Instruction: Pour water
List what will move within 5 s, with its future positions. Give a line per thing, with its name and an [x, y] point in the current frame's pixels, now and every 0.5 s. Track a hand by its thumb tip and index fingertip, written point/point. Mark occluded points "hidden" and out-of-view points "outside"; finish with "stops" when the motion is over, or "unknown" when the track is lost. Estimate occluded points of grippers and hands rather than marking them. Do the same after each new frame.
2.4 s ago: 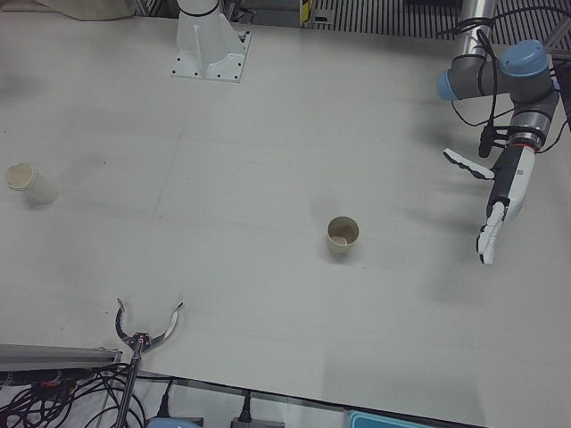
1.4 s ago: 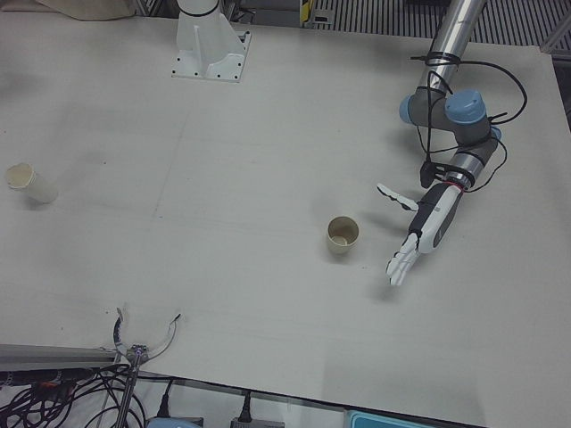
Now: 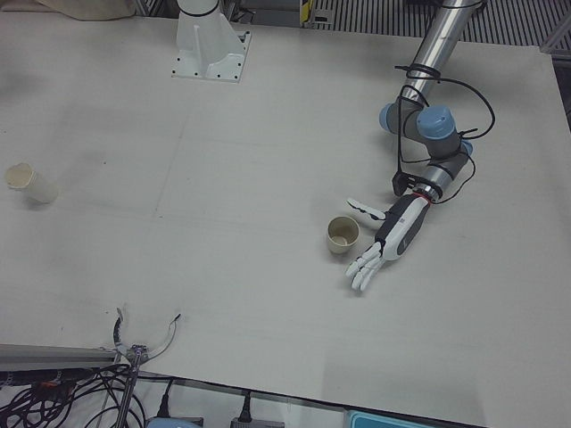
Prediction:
beige cup: [343, 235] [343, 235] [343, 235] [343, 234] [344, 233] [341, 229] [335, 223] [329, 217] stops
left robot hand: outside outside outside outside outside outside outside outside [24, 162]/[0, 213] [32, 163]/[2, 214] [39, 163]/[4, 214]
right robot hand: [348, 201]/[347, 274] [341, 209]/[337, 273] [335, 217]/[327, 273] [334, 216]/[327, 260] [334, 215]/[327, 247] [330, 210]/[322, 239] [323, 204]/[316, 234] [317, 198]/[310, 229] stops

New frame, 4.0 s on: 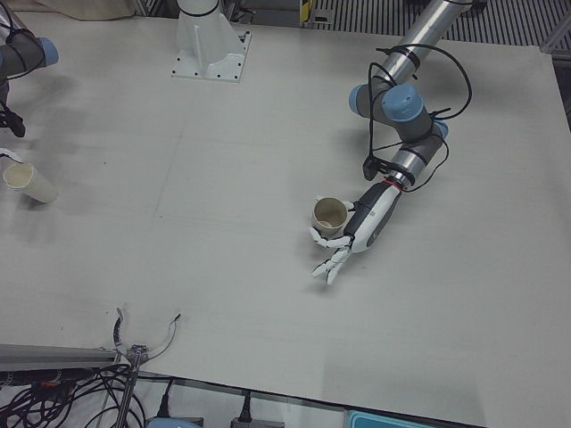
beige cup: [329, 217] [330, 217] [330, 217] [330, 217] [331, 217] [331, 217] [331, 217] [323, 216] [268, 202] [185, 167] [133, 143]
tall white plastic cup: [32, 183] [32, 182] [33, 182] [33, 181] [34, 180] [32, 181] [27, 181] [16, 181] [0, 185] hidden hidden
left robot hand: [24, 162]/[0, 213] [32, 163]/[2, 214] [39, 163]/[4, 214] [47, 163]/[6, 215] [51, 163]/[13, 216] [51, 170]/[14, 212] [45, 174]/[19, 208] [33, 172]/[23, 202] [6, 154]/[0, 188] [6, 146]/[0, 176] [18, 131]/[13, 157]
right robot hand: [317, 197]/[310, 228] [317, 197]/[311, 228] [318, 197]/[311, 228] [319, 197]/[311, 228] [319, 197]/[312, 228] [319, 198]/[313, 229] [319, 198]/[313, 229] [313, 196]/[305, 227] [264, 185]/[250, 212] [190, 150]/[167, 174] [144, 127]/[115, 150]

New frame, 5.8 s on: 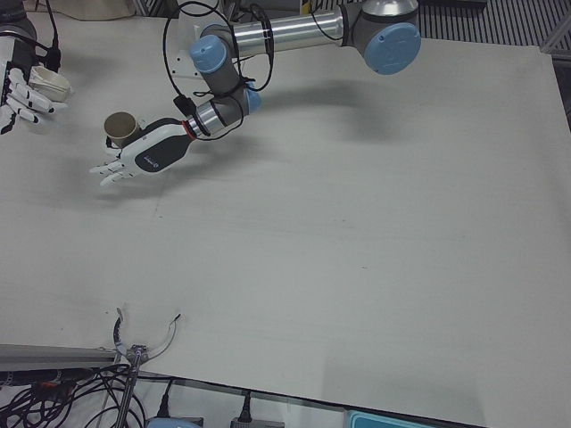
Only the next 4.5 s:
beige cup: [124, 131] [124, 131] [129, 134] [138, 137] [170, 148] [247, 172] [324, 196] [351, 209] [368, 220] [380, 227]
tall white plastic cup: [48, 84] [64, 93] hidden hidden hidden hidden hidden hidden hidden hidden
left robot hand: [69, 87]/[67, 106] [74, 91]/[81, 120] outside outside outside outside outside outside outside outside
right robot hand: [138, 119]/[107, 141] [138, 119]/[107, 141] [143, 121]/[112, 144] [150, 123]/[121, 148] [177, 132]/[153, 159] [244, 154]/[229, 184] [310, 177]/[306, 209] [335, 190]/[334, 222] [351, 202]/[352, 233] [362, 210]/[364, 240]

